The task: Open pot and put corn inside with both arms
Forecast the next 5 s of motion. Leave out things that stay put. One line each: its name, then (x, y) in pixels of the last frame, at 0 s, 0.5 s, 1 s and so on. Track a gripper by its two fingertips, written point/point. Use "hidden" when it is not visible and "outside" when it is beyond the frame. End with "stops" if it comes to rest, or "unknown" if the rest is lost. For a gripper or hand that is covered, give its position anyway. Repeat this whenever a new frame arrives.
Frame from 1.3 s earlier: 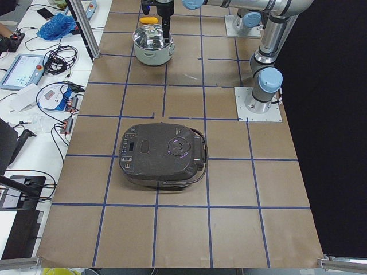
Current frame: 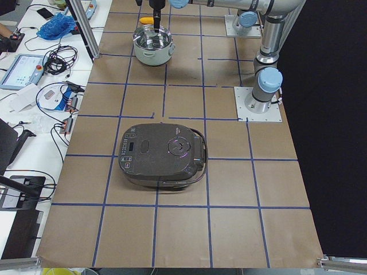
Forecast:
glass pot lid: (153, 37) (153, 37) (153, 37) (153, 36) (150, 34) (145, 33) (141, 55) (138, 79) (139, 90) (139, 95) (140, 98)
yellow corn cob: (149, 21) (149, 21) (149, 21) (149, 17) (148, 12) (146, 7) hidden hidden (153, 41) (153, 43) hidden
left gripper: (157, 33)/(157, 27) (156, 28)/(156, 24) (154, 31)/(154, 28) (154, 32)/(154, 29) (151, 32)/(151, 29) (147, 31)/(147, 28) (142, 53)/(142, 49) (137, 77)/(137, 73) (138, 88)/(138, 84) (138, 94)/(138, 90) (138, 93)/(138, 88)
right gripper: outside (150, 16)/(150, 11) (149, 21)/(149, 17) (149, 19)/(149, 16) (148, 15)/(148, 11) (147, 9)/(147, 5) (149, 20)/(149, 17) (152, 34)/(152, 30) (153, 40)/(153, 37) (153, 46)/(153, 41) outside

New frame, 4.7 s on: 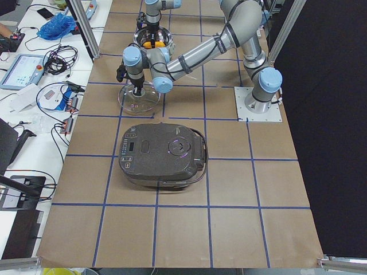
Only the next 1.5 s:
left gripper: (138, 95)/(138, 91) (138, 91)/(139, 86) (142, 83)/(143, 77) (157, 61)/(157, 56)

